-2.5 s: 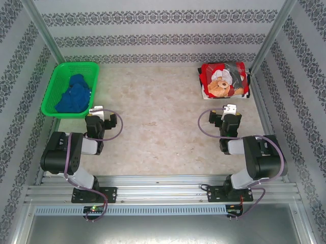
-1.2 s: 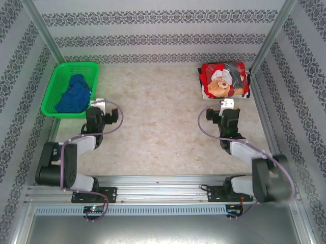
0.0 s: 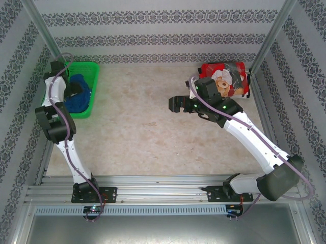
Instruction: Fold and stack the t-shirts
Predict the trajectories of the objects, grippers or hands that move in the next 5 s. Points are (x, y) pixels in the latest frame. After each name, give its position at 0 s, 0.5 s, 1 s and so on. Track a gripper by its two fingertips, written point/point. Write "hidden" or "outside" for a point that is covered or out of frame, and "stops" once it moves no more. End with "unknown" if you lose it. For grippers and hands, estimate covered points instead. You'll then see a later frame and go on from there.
blue printed t-shirt: (74, 96) (75, 95) (77, 75) (108, 67) (148, 81) (157, 114) (153, 121) (152, 122) (154, 120) stops
robot's left gripper: (65, 100)/(78, 93) (81, 100)/(83, 98) (71, 64)/(72, 63) (122, 33)/(122, 33) (128, 16)/(128, 16) (127, 100)/(128, 99) (120, 107)/(124, 104) (120, 101)/(121, 100) (127, 95)/(132, 91) (117, 97)/(131, 89) (122, 134)/(134, 133)
robot's right gripper: (171, 103)/(188, 102) (169, 104)/(186, 104) (166, 101)/(183, 101) (173, 94)/(190, 96) (193, 95)/(210, 100) (190, 107)/(206, 112) (184, 126)/(198, 130) (182, 132)/(194, 134) (194, 128)/(194, 128) (195, 111)/(203, 114) (182, 107)/(197, 110)

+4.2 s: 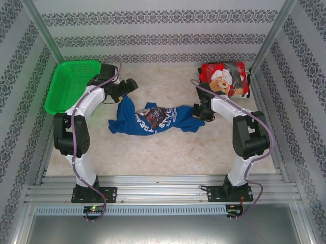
blue printed t-shirt: (154, 118) (155, 118) (155, 118) (156, 116) (159, 116) (161, 118) (163, 117) (162, 117) stops
robot's left gripper: (125, 96)/(136, 88) (114, 115)/(130, 110) (122, 135)/(131, 135) (129, 121)/(129, 121) (144, 121)/(144, 121) (150, 128)/(163, 126) (131, 137)/(139, 132) (134, 135)/(140, 131) (139, 131)/(139, 131) (134, 109)/(134, 108) (126, 108)/(126, 108)
robot's right gripper: (198, 118)/(198, 119) (187, 108)/(202, 114) (183, 112)/(198, 115) (184, 114)/(199, 117) (184, 114)/(200, 117) (187, 114)/(202, 117) (184, 116)/(200, 119) (186, 116)/(201, 119) (188, 120)/(204, 124) (195, 133)/(204, 136) (194, 130)/(202, 134)

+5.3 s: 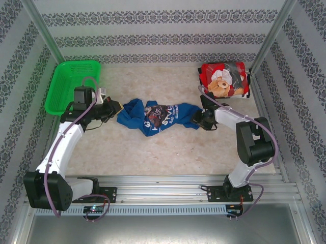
blue printed t-shirt: (159, 116) (158, 116) (159, 115) (161, 118) (165, 122) (166, 122) (166, 123) (166, 123) (164, 117) (159, 102) (164, 86)
robot's left gripper: (122, 107)/(122, 107) (119, 106)/(119, 105) (113, 100)/(113, 99) (105, 91)/(105, 91) (106, 94)/(106, 94) (112, 94)/(112, 94) (114, 95)/(114, 95) (115, 97)/(115, 97) (115, 98)/(115, 97) (103, 66)/(103, 66) (80, 30)/(80, 30)
robot's right gripper: (193, 122)/(200, 126) (193, 120)/(198, 123) (203, 112)/(203, 112) (207, 122)/(208, 122) (207, 125)/(208, 125) (206, 105)/(215, 110) (203, 142)/(210, 147) (199, 143)/(206, 147) (203, 143)/(204, 144) (216, 98)/(216, 99) (244, 58)/(244, 58)

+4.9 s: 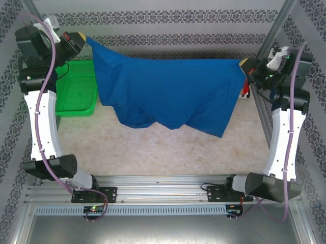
blue printed t-shirt: (165, 89) (162, 74) (161, 66) (152, 83) (147, 104) (158, 117) (161, 114) (157, 101) (155, 93) (158, 102) (162, 110)
robot's left gripper: (83, 37)/(83, 37) (70, 2)/(70, 2) outside outside (32, 4)/(32, 4) (89, 69)/(89, 69) (105, 67)/(105, 67) (74, 31)/(74, 31) (52, 32)/(52, 32) (25, 26)/(25, 25) (71, 45)/(71, 45)
robot's right gripper: (240, 64)/(241, 64) (250, 35)/(250, 35) (257, 21)/(257, 22) (256, 40)/(255, 40) (240, 67)/(240, 67) (223, 92)/(223, 93) (223, 90)/(223, 90) (238, 71)/(238, 71) (245, 71)/(245, 71) (244, 74)/(244, 74) (232, 81)/(233, 82)

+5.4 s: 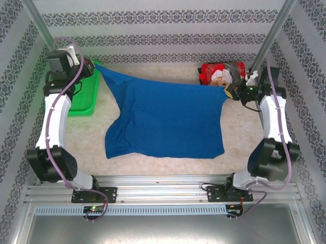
blue printed t-shirt: (165, 117) (167, 118) (168, 119) (168, 124) (168, 126) stops
robot's left gripper: (91, 63)/(91, 63) (109, 71)/(109, 71) (113, 72)/(113, 72) (115, 87)/(115, 87) (119, 89)/(119, 88) (111, 97)/(112, 97) (115, 113)/(115, 113) (115, 115)/(115, 115) (112, 103)/(118, 96) (120, 96)/(127, 91) (125, 97)/(129, 95)
robot's right gripper: (225, 90)/(226, 90) (222, 84)/(222, 84) (220, 87)/(220, 88) (218, 101)/(219, 101) (219, 107)/(220, 107) (222, 109)/(222, 109) (221, 114)/(221, 114) (220, 116)/(220, 117) (222, 113)/(228, 120) (215, 108)/(224, 116) (210, 105)/(219, 113)

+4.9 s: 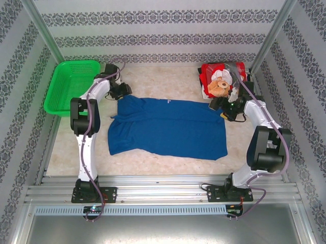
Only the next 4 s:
blue printed t-shirt: (168, 127) (167, 126) (164, 122) stops
robot's left gripper: (123, 97)/(129, 94) (126, 96)/(127, 95) (121, 90)/(128, 86) (116, 91)/(125, 88) (132, 111)/(140, 111) (130, 114)/(137, 116) (129, 108)/(136, 111) (134, 105)/(136, 106) (135, 98)/(138, 100)
robot's right gripper: (210, 107)/(220, 115) (208, 102)/(218, 110) (206, 102)/(217, 109) (205, 102)/(216, 110) (200, 104)/(212, 111) (200, 106)/(212, 113) stops

